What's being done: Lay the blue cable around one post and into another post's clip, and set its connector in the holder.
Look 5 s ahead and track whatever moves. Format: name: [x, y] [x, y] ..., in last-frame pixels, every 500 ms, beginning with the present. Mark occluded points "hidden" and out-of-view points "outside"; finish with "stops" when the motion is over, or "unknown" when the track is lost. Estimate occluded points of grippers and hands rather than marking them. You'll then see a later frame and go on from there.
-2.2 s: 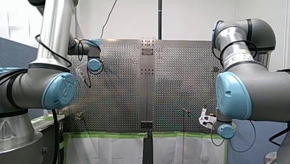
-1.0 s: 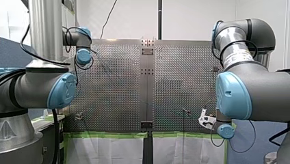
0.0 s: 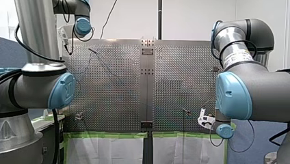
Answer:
robot's left gripper: [81, 33] [84, 26] [90, 33] [89, 40] [88, 42] [88, 42] [89, 42] [89, 41] [89, 41] [90, 42] [101, 49]

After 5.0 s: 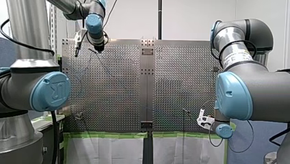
robot's left gripper: [101, 49] [112, 67] [128, 72] [145, 70] [156, 76] [160, 85] [159, 94] [163, 99] [163, 113] [161, 130] [156, 143]

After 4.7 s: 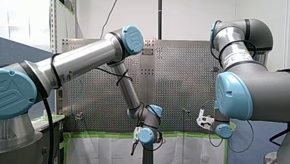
robot's left gripper: [159, 137] [157, 137] [157, 126] [159, 120] [159, 117] [156, 115] [154, 114] [155, 114] [156, 114] stops

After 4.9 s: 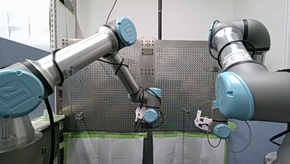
robot's left gripper: [158, 115] [160, 115] [160, 115] [160, 115] [160, 115] [167, 115] [171, 117] [176, 119] [181, 115] stops
robot's right gripper: [207, 121] [208, 121] [208, 121] [208, 122] [208, 122] [213, 122] [220, 122] [226, 121] [224, 119] [223, 118] [221, 118]

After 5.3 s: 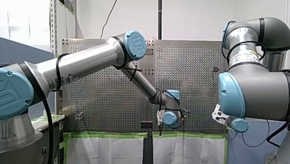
robot's left gripper: [180, 114] [179, 113] [174, 113] [176, 114] [175, 113] [176, 117] [177, 116] [178, 119] [181, 112] [179, 113] [178, 113]

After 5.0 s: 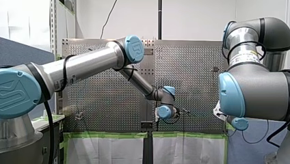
robot's left gripper: [178, 113] [176, 114] [175, 116] [175, 115] [174, 114] [173, 115] [175, 113] [178, 106] [175, 112] stops
robot's right gripper: [224, 112] [224, 111] [222, 110] [221, 110] [220, 110] [220, 110] [219, 110] stops

